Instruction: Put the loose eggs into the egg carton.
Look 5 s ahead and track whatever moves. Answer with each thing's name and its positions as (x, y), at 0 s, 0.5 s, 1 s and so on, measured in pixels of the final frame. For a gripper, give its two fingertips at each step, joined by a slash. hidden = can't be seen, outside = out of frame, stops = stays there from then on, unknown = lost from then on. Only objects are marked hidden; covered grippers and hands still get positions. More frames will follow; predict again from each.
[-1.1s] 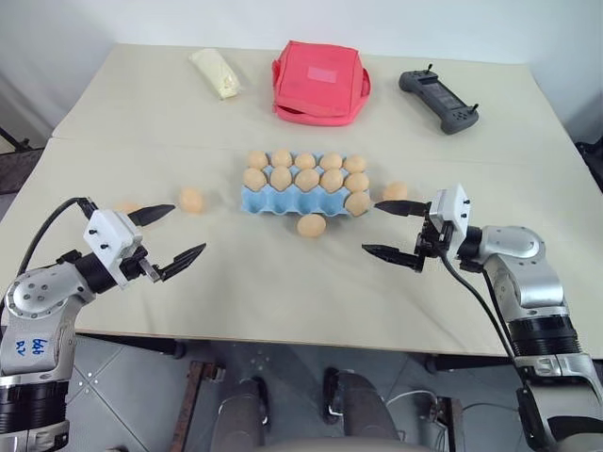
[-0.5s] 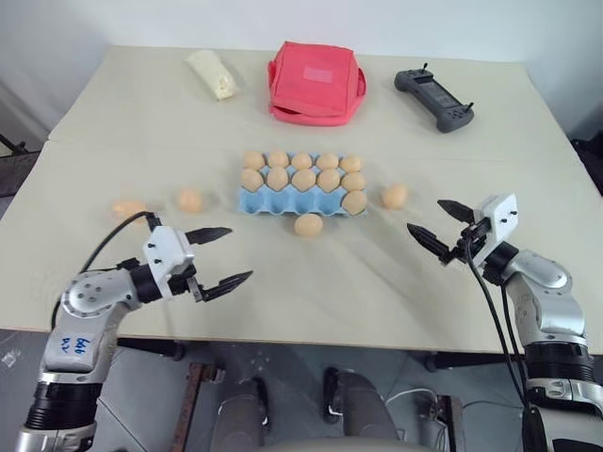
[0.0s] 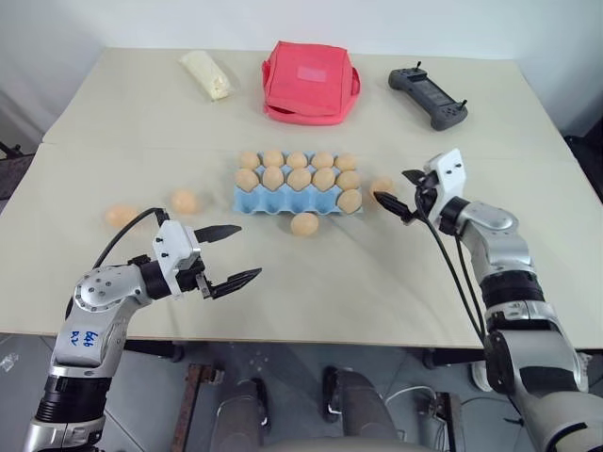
brown egg: (383, 190) (384, 191) (334, 183) (328, 189) (326, 195) (325, 200) (326, 199) (324, 199) hidden (316, 199) (317, 199)
brown egg: (303, 224) (303, 224) (303, 224) (305, 223) (305, 223) (306, 223) (306, 224) (300, 231) (295, 218) (290, 198) (291, 198)
brown egg: (122, 216) (122, 216) (120, 216) (124, 215) (124, 215) (125, 213) (125, 212) (122, 214) (117, 216) stops
left gripper: (242, 228)/(263, 268) (233, 227)/(256, 267) (213, 223)/(239, 258) (213, 222)/(239, 255) (216, 218)/(242, 251) (211, 219)/(238, 251) (191, 228)/(222, 258) (187, 229)/(219, 259) (188, 229)/(220, 259) (186, 227)/(220, 256) (139, 233)/(179, 252)
right gripper: (401, 172)/(373, 192) (393, 180)/(366, 195) (339, 170)/(316, 193) (348, 186)/(328, 212) (364, 203)/(347, 233) (362, 217)/(348, 250) (318, 215)/(300, 245) (304, 219)/(282, 243) (296, 202)/(274, 224) (289, 169)/(267, 201) (327, 191)/(313, 228)

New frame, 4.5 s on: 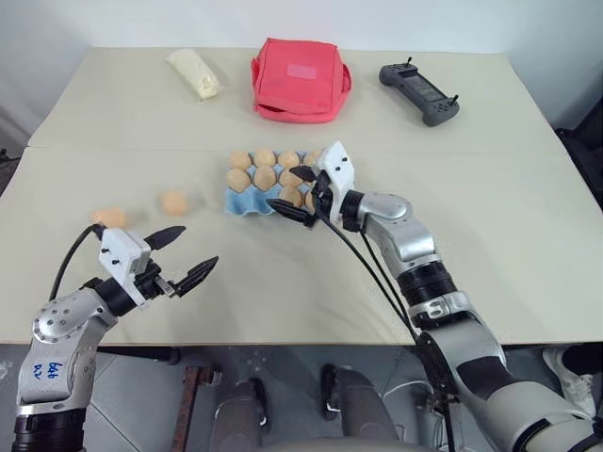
brown egg: (174, 203) (177, 202) (180, 201) (182, 201) (200, 197) (266, 185) (264, 199) stops
brown egg: (109, 218) (113, 217) (116, 215) (117, 215) (118, 215) (119, 214) (115, 216) (113, 216) (122, 212) (116, 213) (148, 209)
left gripper: (186, 227)/(220, 256) (139, 233)/(179, 252) (111, 223)/(156, 234) (159, 171)/(195, 181) (204, 184)/(220, 192) (271, 166)/(284, 184) (221, 176)/(249, 202) (84, 248)/(131, 258) (54, 216)/(103, 216) (91, 206)/(131, 205) (138, 195)/(174, 201)
right gripper: (289, 169)/(267, 201) (327, 191)/(313, 228) (358, 209)/(350, 251) (363, 213)/(352, 254) (371, 210)/(357, 249) (393, 203)/(373, 241) (397, 197)/(374, 237) (364, 195)/(350, 238) (350, 197)/(338, 241) (347, 197)/(335, 240) (347, 203)/(334, 246)

